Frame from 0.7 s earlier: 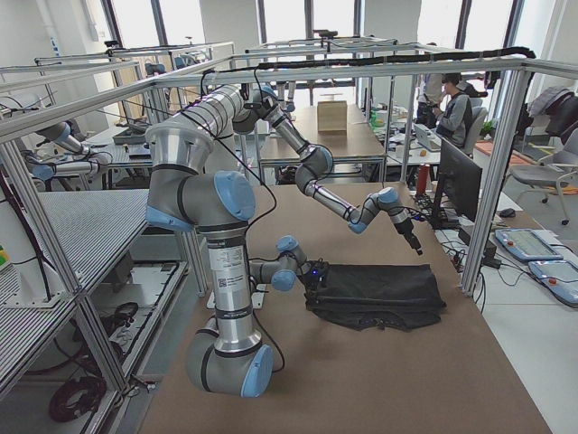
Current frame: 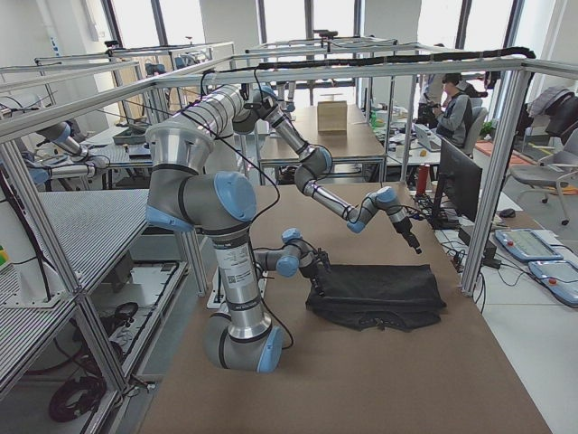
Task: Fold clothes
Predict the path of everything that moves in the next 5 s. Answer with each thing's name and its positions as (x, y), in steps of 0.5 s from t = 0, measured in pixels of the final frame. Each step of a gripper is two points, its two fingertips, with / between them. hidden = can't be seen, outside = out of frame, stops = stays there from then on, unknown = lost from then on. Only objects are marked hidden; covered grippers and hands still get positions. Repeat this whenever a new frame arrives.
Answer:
black T-shirt: (376, 295) (376, 295) (376, 295) (373, 296) (364, 299) (359, 301) stops
left gripper: (320, 296)/(323, 293) (317, 297)/(321, 295) (315, 298)/(318, 297) (311, 302)/(313, 301) (303, 310)/(305, 308) (296, 315)/(300, 313) (292, 317)/(297, 314) stops
right gripper: (419, 254)/(420, 250) (418, 255)/(419, 250) (417, 255)/(419, 251) (416, 256)/(418, 251) (416, 256)/(418, 251) (417, 255)/(417, 251) (417, 254)/(418, 250) (417, 253)/(418, 250) (417, 253)/(418, 250) (417, 253)/(418, 250) (387, 256)/(388, 253)

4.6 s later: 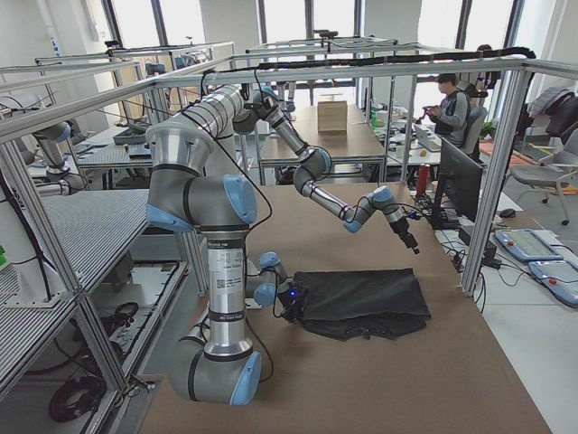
black T-shirt: (360, 301) (359, 301) (358, 301) (358, 301) (358, 301) (358, 301) (360, 300) (369, 300) (378, 301) (384, 301) (386, 302)
left gripper: (291, 322)/(295, 319) (291, 317)/(295, 314) (292, 311)/(295, 309) (293, 307)/(294, 305) (293, 307)/(294, 305) (293, 307)/(294, 305) (298, 304)/(300, 302) (325, 294)/(327, 292) (357, 288)/(360, 286) (388, 290)/(391, 288) (402, 305)/(406, 300)
right gripper: (417, 253)/(418, 250) (381, 257)/(383, 253) (345, 261)/(347, 257) (311, 264)/(314, 261) (301, 268)/(304, 265) (295, 268)/(297, 266) (299, 263)/(301, 262) (325, 253)/(327, 252) (356, 249)/(358, 248) (385, 249)/(386, 248) (396, 251)/(397, 248)

